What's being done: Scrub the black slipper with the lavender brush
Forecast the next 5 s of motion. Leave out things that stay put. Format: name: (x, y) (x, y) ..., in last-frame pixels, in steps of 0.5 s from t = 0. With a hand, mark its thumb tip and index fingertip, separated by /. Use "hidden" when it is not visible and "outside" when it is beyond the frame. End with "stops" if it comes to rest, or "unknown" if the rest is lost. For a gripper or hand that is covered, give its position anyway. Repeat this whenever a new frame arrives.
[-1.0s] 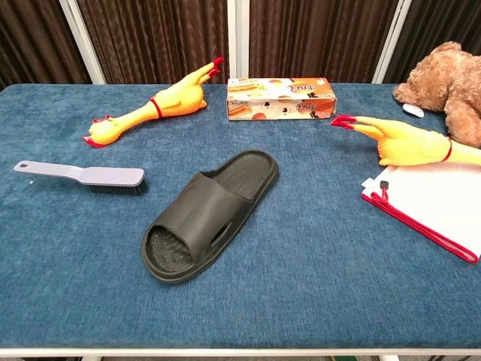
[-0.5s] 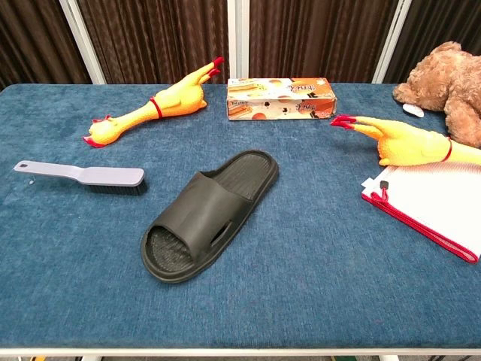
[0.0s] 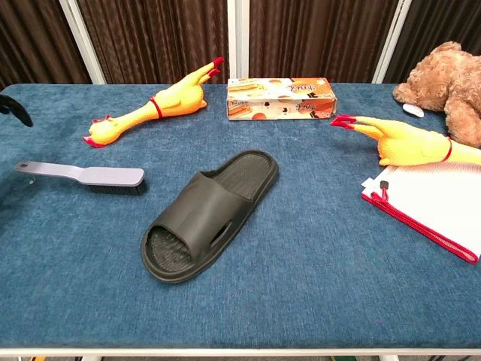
lavender brush: (92, 178) (92, 178) (91, 178) (88, 180) (85, 154) (84, 128) (115, 161) (148, 179) (158, 185) (158, 199) (156, 173)
left robot hand: (0, 150)/(32, 126) (38, 185)/(61, 155) (56, 205)/(77, 168) (64, 204)/(78, 182) (72, 174)/(72, 161) (58, 155)/(71, 142) (75, 189)/(100, 175) (109, 204)/(131, 189) (123, 206)/(142, 193) (125, 222)/(144, 208) (122, 201)/(141, 186)
right robot hand: outside outside outside outside outside (442, 158)/(371, 72) (354, 172)/(286, 111) (282, 190)/(223, 154) (272, 194)/(224, 169) stops

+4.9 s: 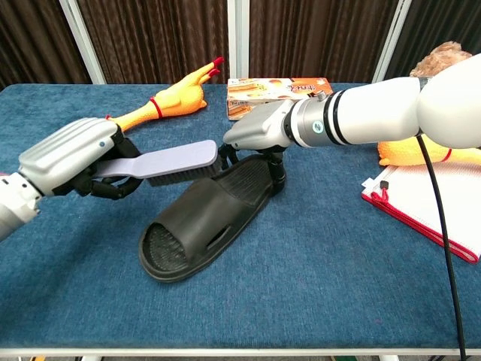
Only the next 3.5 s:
lavender brush: (155, 166) (158, 197) (160, 210) (151, 190) (125, 181) (103, 174) (98, 191) (98, 191)
left robot hand: (120, 195)/(140, 180) (126, 222)/(147, 207) (124, 230)/(147, 215) (121, 217)/(141, 202) (92, 207)/(112, 192) (73, 198)/(94, 178) (90, 209)/(111, 169) outside
right robot hand: (273, 193)/(225, 168) (273, 193)/(225, 168) (274, 193)/(226, 168) (275, 191)/(225, 164) (282, 186)/(220, 150) (303, 168)/(237, 119) (359, 134)/(294, 68) outside

